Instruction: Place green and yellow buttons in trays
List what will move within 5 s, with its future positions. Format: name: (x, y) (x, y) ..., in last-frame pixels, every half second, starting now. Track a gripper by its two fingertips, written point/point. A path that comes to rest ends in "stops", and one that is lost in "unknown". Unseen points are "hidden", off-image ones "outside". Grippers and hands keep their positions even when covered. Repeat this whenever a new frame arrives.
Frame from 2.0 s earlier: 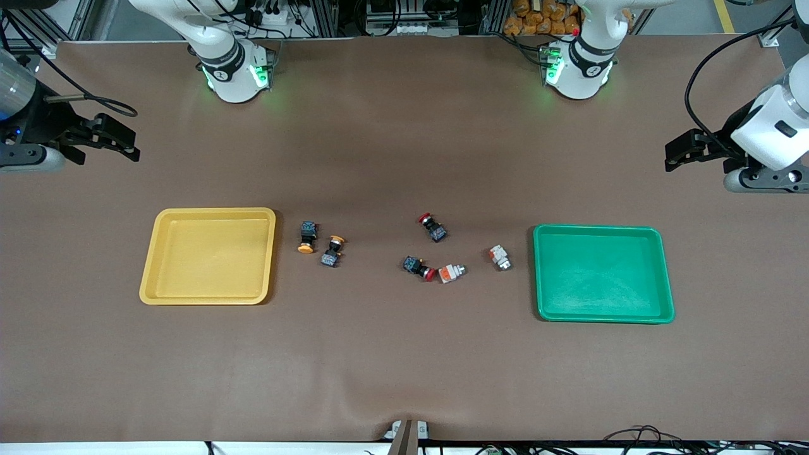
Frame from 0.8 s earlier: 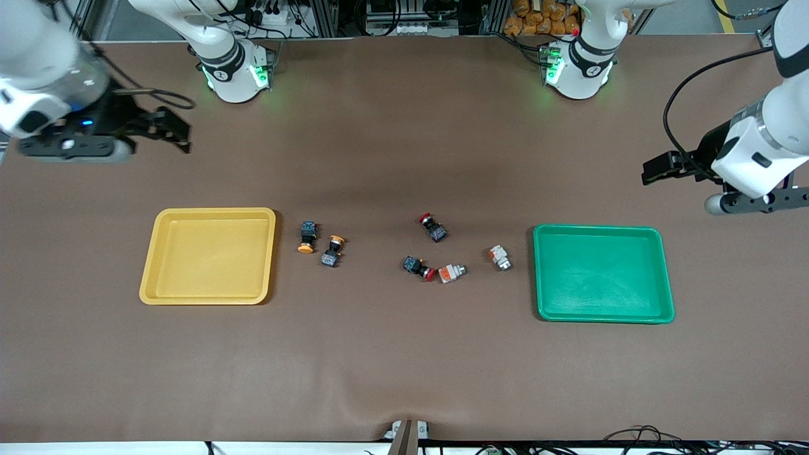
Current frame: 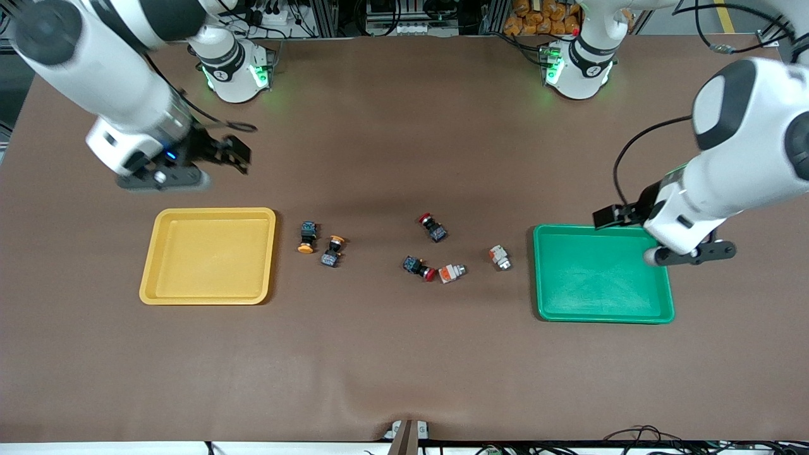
black button with small yellow cap: (332, 252) (332, 252) (332, 252) (332, 252) (332, 252) (332, 252) (332, 252) (332, 251) (332, 251) (315, 251) (278, 251)
white button with green cap: (501, 258) (501, 258) (501, 258) (501, 258) (501, 258) (501, 258) (501, 259) (524, 262) (583, 268) (623, 273) (638, 278)
robot's left gripper: (597, 227)/(640, 222) (532, 254)/(571, 245) (511, 266)/(546, 255) (502, 264)/(535, 253) (492, 260)/(524, 248) (485, 260)/(515, 248) (498, 261)/(511, 257) (504, 270)/(515, 265) (574, 286)/(585, 279) (625, 276)/(646, 269) (555, 281)/(592, 266)
robot's right gripper: (200, 173)/(245, 170) (255, 226)/(295, 226) (286, 245)/(323, 247) (305, 255)/(339, 257) (316, 248)/(349, 250) (312, 253)/(343, 256) (314, 253)/(345, 255) (322, 254)/(342, 255) (323, 255)/(337, 256) (306, 241)/(322, 242) (267, 251)/(284, 250)

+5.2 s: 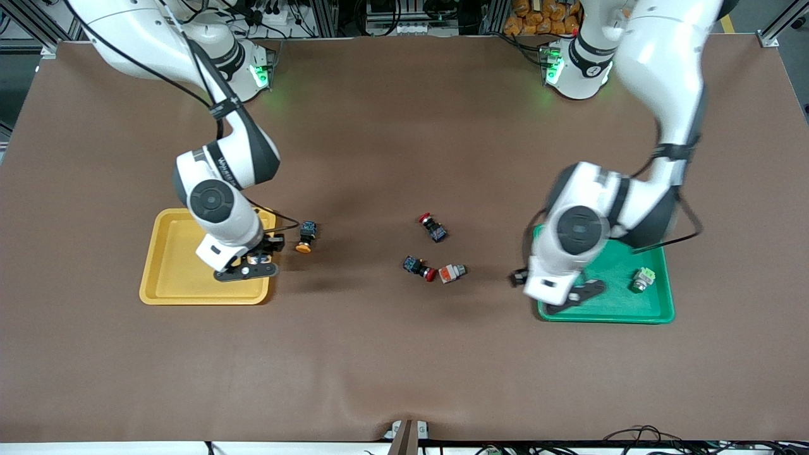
white button with orange base: (451, 273) (451, 273) (451, 273) (451, 273) (452, 274) (453, 277) (453, 283) (480, 287) (533, 283) (572, 278) (579, 279)
robot's left gripper: (520, 282)/(554, 266) (462, 291)/(488, 268) (454, 291)/(465, 260) (454, 289)/(450, 255) (454, 292)/(448, 260) (452, 293)/(446, 266) (450, 289)/(447, 275) (473, 296)/(472, 281) (540, 290)/(544, 274) (575, 284)/(583, 265) (584, 288)/(609, 260)
robot's right gripper: (253, 254)/(269, 252) (241, 257)/(257, 253) (244, 262)/(259, 258) (246, 266)/(260, 261) (236, 267)/(268, 258) (228, 260)/(261, 249) (256, 245)/(289, 237) (284, 244)/(316, 240) (292, 242)/(324, 239) (301, 243)/(323, 241) (306, 245)/(317, 243)

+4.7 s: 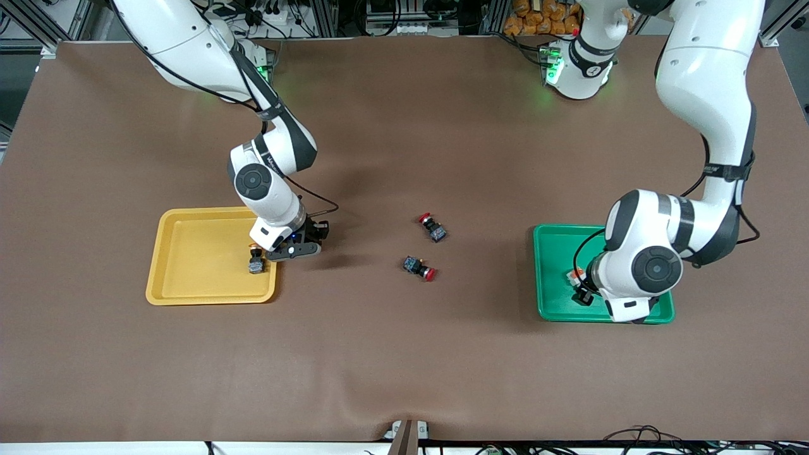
black button with wide yellow cap: (307, 236) (306, 236) (291, 232) (239, 239) (223, 244) (225, 247) (230, 250) stops
robot's left gripper: (579, 290)/(595, 263) (592, 284)/(623, 260) (619, 272)/(659, 255) (643, 244)/(692, 236) (688, 192)/(744, 185) (678, 152)/(735, 155) (676, 156)/(730, 160) (674, 164)/(728, 168) (675, 165)/(729, 169) (677, 167)/(731, 169) (683, 168)/(737, 170)
robot's right gripper: (308, 244)/(319, 242) (304, 246)/(315, 244) (284, 235)/(296, 233) (242, 246)/(253, 242) (219, 250)/(230, 245) (225, 255)/(236, 250) (223, 258)/(242, 249) (213, 255)/(238, 241) (172, 245)/(204, 233) (135, 220)/(182, 206) (99, 197)/(150, 189)

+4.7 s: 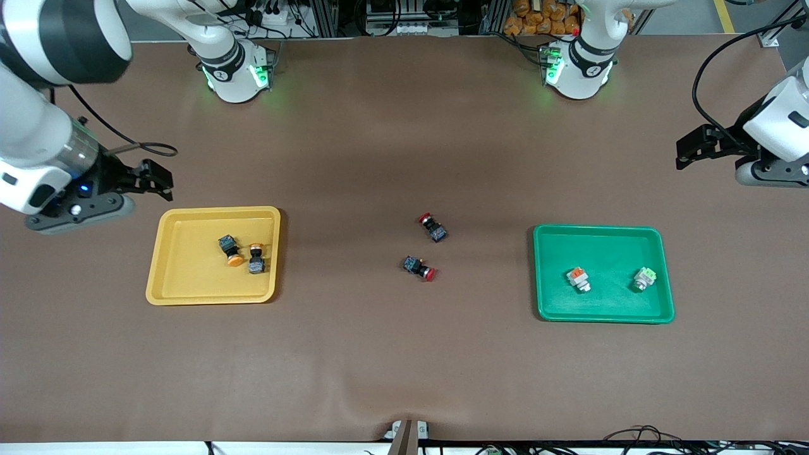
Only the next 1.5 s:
robot's right gripper: (120, 209)/(169, 196) (90, 196)/(141, 190) (83, 188)/(135, 183) (76, 186)/(126, 182)

